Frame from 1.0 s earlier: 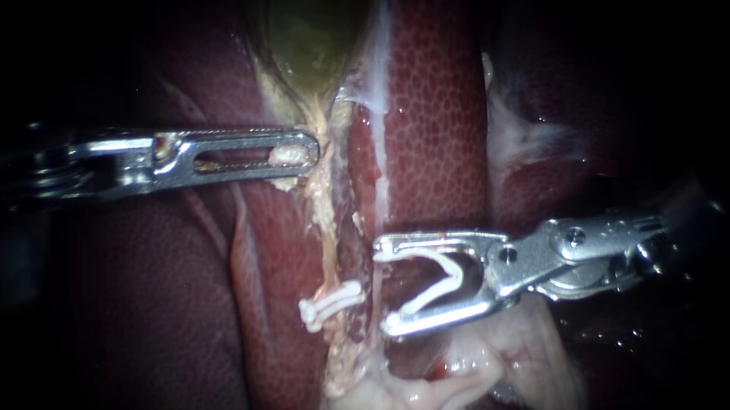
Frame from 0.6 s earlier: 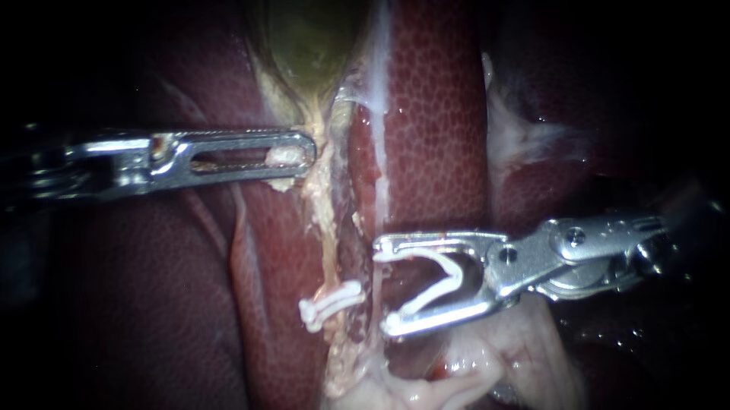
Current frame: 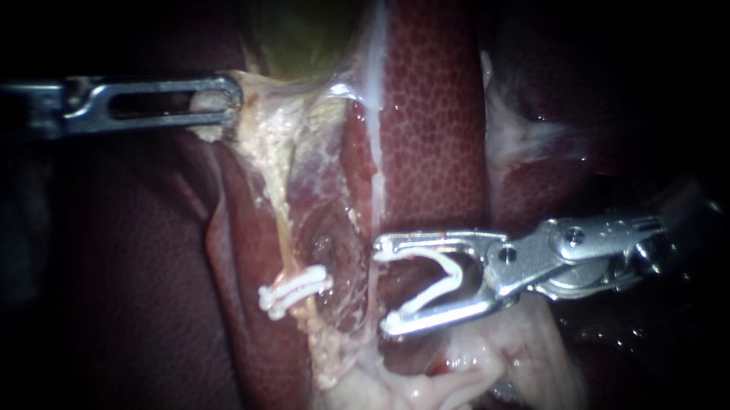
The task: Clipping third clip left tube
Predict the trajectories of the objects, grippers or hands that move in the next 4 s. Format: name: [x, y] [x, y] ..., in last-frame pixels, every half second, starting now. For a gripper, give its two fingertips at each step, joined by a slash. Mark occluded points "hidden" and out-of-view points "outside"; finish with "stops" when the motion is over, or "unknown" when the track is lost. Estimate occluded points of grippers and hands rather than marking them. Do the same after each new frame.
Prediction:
white surgical clip: [422, 281] [421, 281] [394, 281] [319, 272] [314, 258] [306, 245] [286, 244] [273, 249] [261, 253]
yellowish cystic duct: [283, 222] [263, 214] [263, 214] [265, 215] [266, 216] [264, 216] [260, 217] stops
pair of closed white clips: [294, 290] [279, 282] [279, 284] [281, 284] [281, 285] [279, 286] [276, 287] [277, 290] [277, 294]
left gripper: [240, 98]/[241, 92] [210, 87]/[212, 81] [211, 88]/[213, 82] [213, 89]/[216, 83] [215, 89]/[217, 83] [216, 91]/[218, 85] [217, 93]/[219, 87] [219, 95]/[221, 89] [221, 96]/[224, 90]
right gripper: [375, 245]/[382, 329] [374, 245]/[381, 329] [348, 245]/[354, 327] [282, 239]/[281, 313] [279, 226]/[275, 298] [274, 213]/[268, 282] [256, 213]/[246, 280] [238, 223]/[234, 282] [220, 234]/[222, 285]

